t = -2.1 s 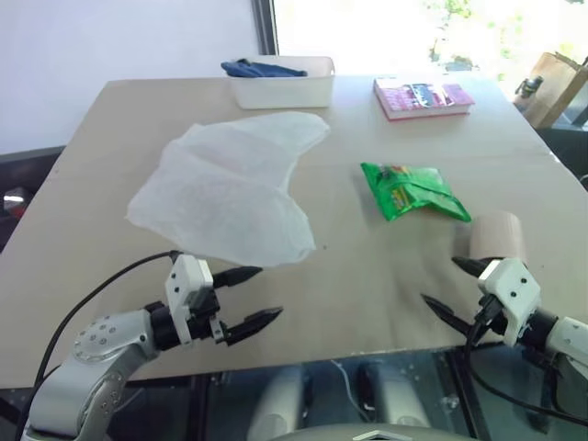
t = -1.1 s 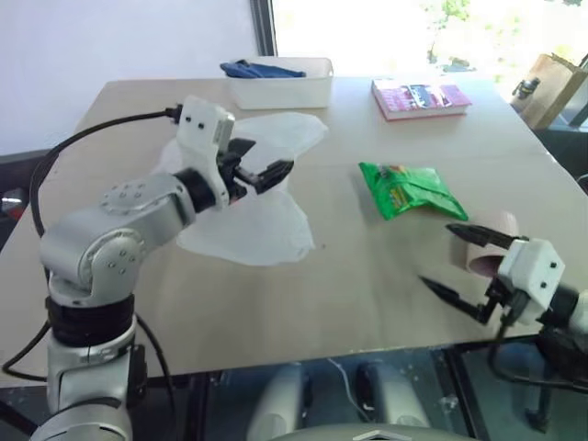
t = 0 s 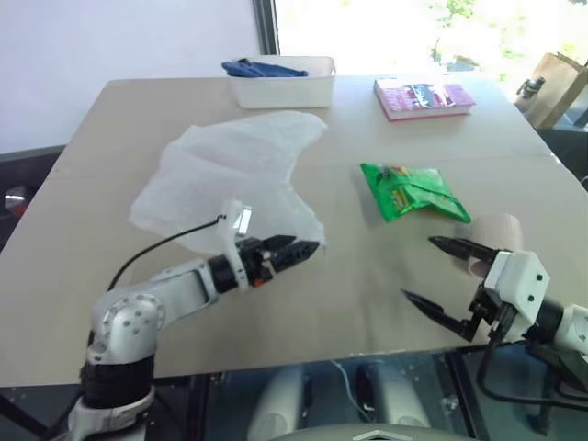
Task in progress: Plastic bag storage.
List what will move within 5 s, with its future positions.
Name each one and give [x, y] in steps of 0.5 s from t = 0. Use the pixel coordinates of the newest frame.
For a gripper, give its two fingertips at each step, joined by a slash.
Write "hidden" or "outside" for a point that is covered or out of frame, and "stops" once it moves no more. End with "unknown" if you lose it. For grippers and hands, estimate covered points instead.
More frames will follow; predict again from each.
white plastic bag: [230, 187] [233, 188] [234, 186] [229, 187] [221, 188] [209, 187] [191, 188] [195, 193] [199, 190] [201, 185] [210, 177]
green snack packet: [412, 191] [412, 191] [412, 191] [412, 191] [412, 191] [412, 191] [412, 191] [412, 191] [412, 191] [412, 191] [393, 186]
left gripper: [297, 237]/[321, 243] [289, 243]/[319, 261] [290, 237]/[320, 254] [280, 244]/[300, 256] [259, 254]/[270, 260] [226, 261]/[230, 263] [168, 271]/[180, 283] [165, 268]/[197, 292] [189, 230]/[220, 246] [208, 205]/[212, 209] [203, 164]/[205, 167]
right gripper: [428, 238]/[401, 289] [442, 237]/[412, 289] [457, 257]/[427, 310] [477, 243]/[454, 296] [484, 217]/[472, 272] [486, 198]/[480, 254] [463, 201]/[453, 258] [446, 203]/[437, 259] [438, 198]/[425, 250] [419, 182]/[398, 228] [409, 182]/[396, 197]

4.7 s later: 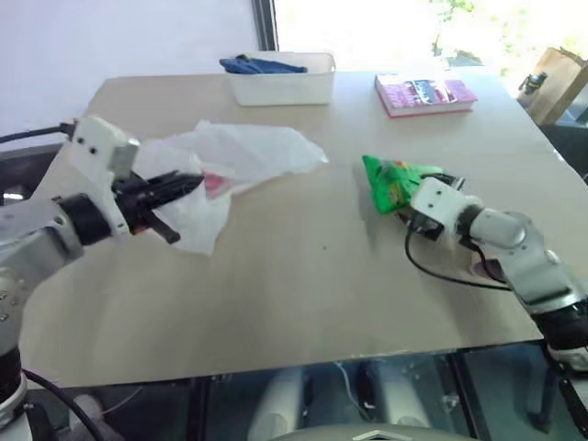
white plastic bag: [210, 177] [210, 176] [209, 183] [178, 213] [219, 216] [238, 215] [234, 201] [239, 190] [244, 188] [238, 192] [224, 201]
green snack packet: [405, 186] [385, 186] [295, 177] [250, 194] [250, 181] [248, 184] [258, 199] [273, 203] [278, 203] [273, 205] [270, 206]
pink cup: [497, 245] [488, 243] [487, 240] [487, 240] [481, 237] [481, 237] [485, 239] [489, 241] [489, 240] [462, 224] [378, 205]
left gripper: [202, 175]/[205, 177] [203, 157]/[206, 160] [217, 164]/[220, 167] [228, 179]/[231, 182] [277, 189]/[280, 193] [292, 200]/[295, 202] [272, 189]/[276, 192] [274, 180]/[277, 183] [282, 180]/[286, 183] [273, 179]/[277, 182] [264, 179]/[268, 182]
right gripper: [420, 175]/[390, 207] [402, 186]/[400, 190] [325, 172]/[323, 176] [280, 182]/[279, 186] [280, 180]/[279, 184] [277, 178]/[269, 200] [317, 157]/[299, 193] [435, 180]/[405, 215] [531, 233]/[496, 262] [492, 225]/[477, 238] [402, 203]/[398, 208]

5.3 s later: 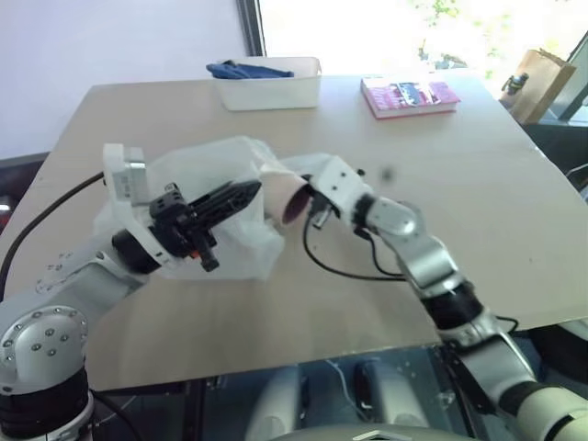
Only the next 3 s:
white plastic bag: [208, 209] [189, 220] [188, 227] [188, 233] [233, 214] [306, 178] [380, 141]
pink cup: [277, 192] [227, 172] hidden hidden hidden hidden [398, 145]
left gripper: [258, 180]/[262, 184] [256, 186]/[259, 188] [255, 200]/[258, 203] [255, 220]/[258, 223] [260, 208]/[264, 211] [263, 156]/[266, 159] [265, 103]/[269, 106]
right gripper: [301, 177]/[299, 183] [250, 165]/[243, 186] [265, 169]/[254, 193] [286, 160]/[281, 168] [332, 141]/[323, 148] [398, 126]/[381, 139] [464, 111]/[439, 129]

